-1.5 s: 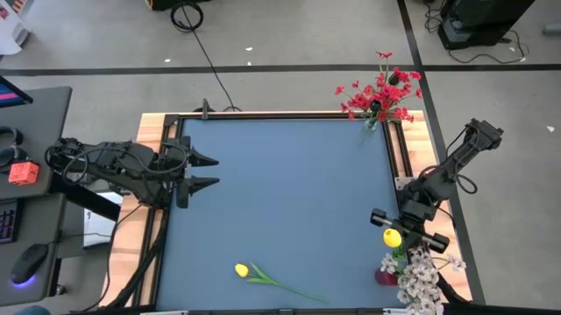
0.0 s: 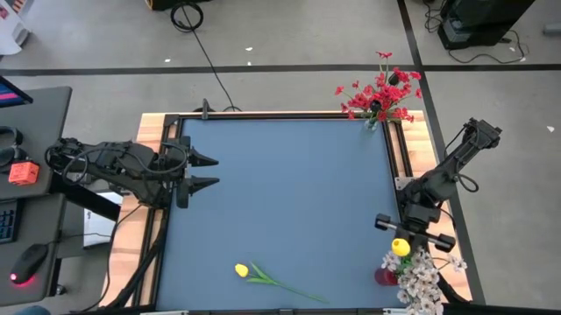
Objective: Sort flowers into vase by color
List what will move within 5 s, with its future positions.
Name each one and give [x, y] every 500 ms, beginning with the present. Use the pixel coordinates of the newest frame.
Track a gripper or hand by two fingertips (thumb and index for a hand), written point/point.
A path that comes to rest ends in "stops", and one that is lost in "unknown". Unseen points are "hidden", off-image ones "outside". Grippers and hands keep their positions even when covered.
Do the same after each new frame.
yellow tulip: [400, 254] [401, 259] [402, 264] [402, 267] [401, 268] [400, 269] [399, 270] [398, 272] stops
robot's right gripper: [406, 264]/[405, 264] [408, 269]/[405, 268] [409, 272]/[406, 271] [411, 273]/[402, 271] [417, 274]/[407, 272] [425, 267]/[402, 261] [420, 244]/[398, 234] [336, 224]/[328, 211] [290, 243]/[289, 232] [271, 268]/[274, 257] [276, 286]/[277, 274]

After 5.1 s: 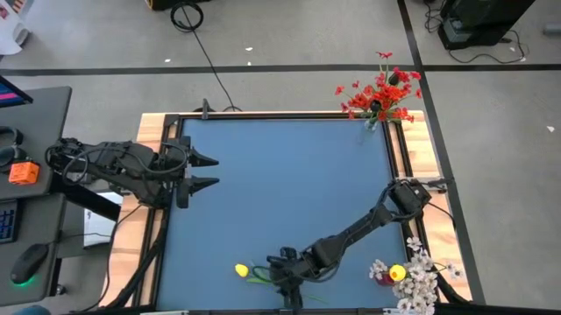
yellow tulip: [272, 281] [272, 281] [272, 279] [275, 267] [275, 262] [273, 260] [269, 252] [265, 237] [289, 227] [355, 231] [390, 254]
robot's right gripper: [277, 293]/[276, 280] [279, 290]/[277, 277] [276, 292]/[274, 279] [283, 270]/[283, 265] [280, 268]/[277, 255] [277, 266]/[273, 256] [276, 258]/[275, 257] [261, 242]/[261, 242] [286, 226]/[286, 226] [356, 234]/[356, 234] [389, 254]/[389, 254]

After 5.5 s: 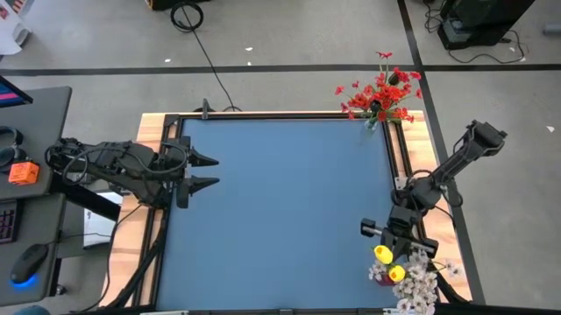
yellow tulip: [396, 274] [403, 274] [408, 270] [409, 270] [410, 270] [412, 269] [414, 264] [413, 262] [407, 264] [402, 266] [402, 266]
yellow tulip: [388, 261] [392, 265] [401, 275] [400, 276] [400, 278] [400, 277] [400, 272] [398, 269] [395, 269] stops
robot's right gripper: [388, 266]/[388, 266] [393, 270]/[393, 270] [399, 276]/[398, 275] [403, 279]/[400, 278] [402, 281]/[400, 280] [405, 281]/[395, 279] [408, 270]/[396, 266] [415, 267]/[395, 262] [399, 266]/[380, 256] [379, 246]/[364, 232] [353, 213]/[346, 199]

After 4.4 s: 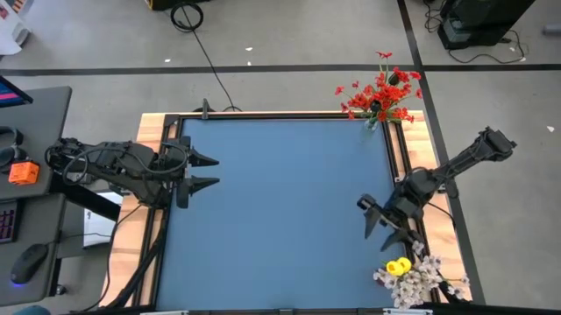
robot's left gripper: [218, 163]/[219, 180] [218, 163]/[219, 180] [218, 163]/[219, 180] [220, 160]/[220, 177] [223, 160]/[222, 177] [233, 166]/[233, 176] [223, 175]/[223, 176] [221, 175]/[221, 175] [219, 176]/[219, 176] [220, 173]/[220, 173] [216, 172]/[216, 172]
robot's right gripper: [383, 253]/[367, 241] [356, 213]/[348, 198] [338, 194]/[335, 187] [331, 172]/[331, 172] [327, 165]/[327, 165] [330, 176]/[330, 175] [334, 164]/[334, 164] [342, 164]/[342, 164] [353, 163]/[353, 163] [359, 165]/[359, 165] [364, 164]/[364, 164]

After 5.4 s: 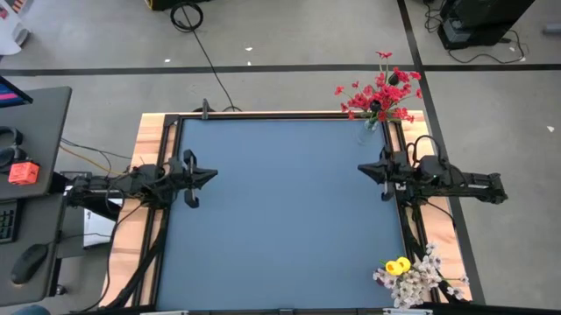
robot's right gripper: [358, 167]/[358, 167] [358, 170]/[358, 170] [358, 170]/[358, 170] [354, 175]/[354, 175] [351, 177]/[351, 177] stops

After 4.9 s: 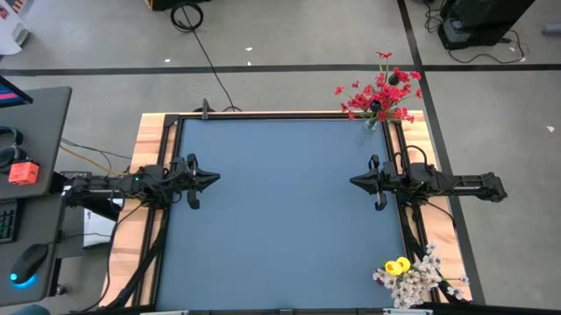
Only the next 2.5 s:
human hand: outside [0, 296]/[17, 259] [0, 273]/[19, 241] [1, 275]/[17, 245] [2, 276]/[15, 250] [4, 278]/[12, 255]

